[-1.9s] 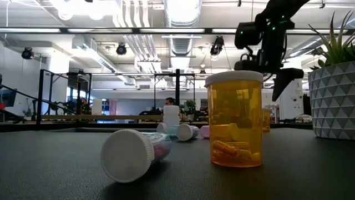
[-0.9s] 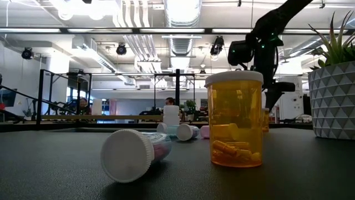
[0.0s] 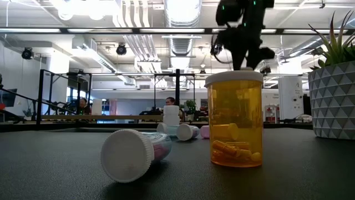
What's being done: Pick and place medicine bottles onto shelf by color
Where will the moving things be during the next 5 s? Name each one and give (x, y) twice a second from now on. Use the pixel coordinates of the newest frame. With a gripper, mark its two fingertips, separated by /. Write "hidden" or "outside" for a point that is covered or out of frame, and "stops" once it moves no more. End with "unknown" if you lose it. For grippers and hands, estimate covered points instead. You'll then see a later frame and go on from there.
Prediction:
small amber pill bottle with white cap: (244, 81) (224, 54) (200, 43) (177, 56) (153, 70) (147, 86) (138, 73) (133, 85) (128, 105) (135, 116) (136, 119)
right gripper: (236, 73)/(248, 73) (218, 43)/(231, 46) (197, 31)/(210, 35) (173, 44)/(185, 49) (148, 58)/(161, 62) (140, 76)/(154, 78) (133, 62)/(147, 65) (126, 73)/(142, 76) (121, 94)/(137, 95) (126, 106)/(141, 106) (127, 108)/(144, 110)

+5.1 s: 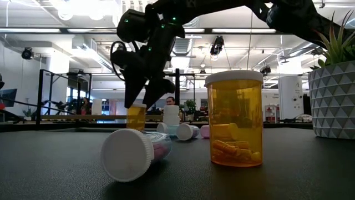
clear white-capped bottle with pink pills: (188, 132) (188, 132) (188, 132) (188, 132) (188, 132) (188, 132) (188, 132) (189, 132) (192, 132) (192, 129) (190, 113)
pink pill bottle with white cap: (219, 132) (219, 132) (219, 132) (219, 132) (219, 132) (219, 132) (219, 132) (220, 132) (226, 132) (230, 132) (230, 132)
right gripper: (126, 108)/(145, 111) (135, 80)/(149, 87) (179, 58)/(187, 62) (216, 73)/(219, 76) (199, 83)/(203, 85) (191, 95)/(201, 98) (183, 108)/(199, 112) (178, 121)/(198, 126) (187, 132)/(203, 140) (190, 130)/(202, 137) (188, 114)/(197, 120)

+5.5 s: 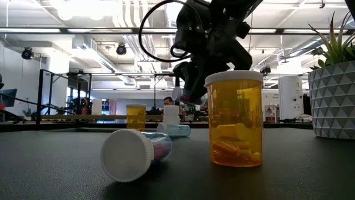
clear white-capped bottle with pink pills: (189, 97) (187, 88) (180, 60) (172, 45) (165, 43) (158, 46) (159, 43) (158, 38) (158, 38) (158, 36) (158, 34)
left gripper: outside outside (137, 13)/(138, 3) (144, 40)/(148, 16) (148, 51)/(155, 26) (148, 47)/(156, 22) (149, 46)/(157, 20) (151, 47)/(157, 22) (152, 46)/(156, 22) (153, 43)/(156, 23) (154, 40)/(156, 25)
right gripper: (185, 98)/(192, 103) (183, 91)/(189, 95) (175, 61)/(181, 66) (166, 45)/(173, 50) (158, 42)/(165, 49) (151, 45)/(158, 52) (153, 41)/(159, 48) (151, 36)/(157, 43) (152, 37)/(158, 44) (153, 34)/(159, 42) (154, 31)/(160, 40)

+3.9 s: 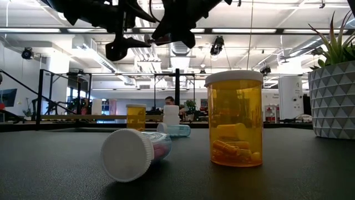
clear white-capped bottle with pink pills: (158, 38) (158, 36) (158, 34) (156, 35) (151, 46) (146, 58) (140, 72) (131, 91) (127, 102) (128, 107) (128, 107)
left gripper: (151, 46)/(156, 22) (152, 43)/(156, 23) (153, 40)/(156, 24) (153, 40)/(156, 28) (147, 48)/(152, 40) (141, 57)/(148, 52) (135, 69)/(144, 67) (128, 88)/(135, 89) (124, 99)/(131, 100) (126, 102)/(132, 104) (126, 102)/(132, 104)
right gripper: (152, 37)/(158, 44) (153, 34)/(159, 42) (154, 31)/(160, 40) (160, 29)/(165, 37) (184, 28)/(188, 29) (209, 27)/(210, 21) (229, 24)/(229, 13) (232, 17)/(233, 6) (237, 20)/(239, 7) (244, 25)/(247, 12) (247, 37)/(250, 22)

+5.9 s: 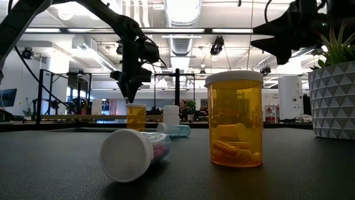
left gripper: (126, 102)/(132, 104) (126, 102)/(132, 104) (125, 102)/(131, 104) (126, 103)/(131, 104) (127, 103)/(132, 105) (127, 103)/(134, 105) (129, 103)/(135, 105) (143, 88)/(150, 88) (161, 67)/(165, 63) (154, 63)/(160, 53) (146, 74)/(146, 65)
right gripper: (250, 43)/(252, 31) (257, 38)/(261, 23) (256, 48)/(259, 34) stops

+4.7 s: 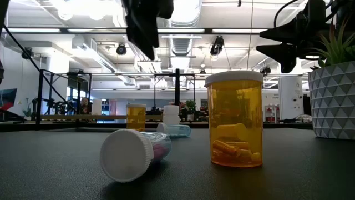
small amber pill bottle with white cap: (136, 119) (136, 119) (136, 119) (135, 119) (135, 119) (135, 119) (147, 98) (147, 94) (148, 98) (153, 104) (155, 106)
left gripper: (152, 61)/(158, 48) (142, 85)/(138, 80) (137, 108)/(141, 103) (137, 110)/(139, 106) (136, 112)/(137, 107) (136, 113)/(137, 108) (147, 92)/(150, 89) (147, 90)/(149, 86) (148, 95)/(150, 92) (153, 101)/(155, 98) (155, 103)/(157, 99)

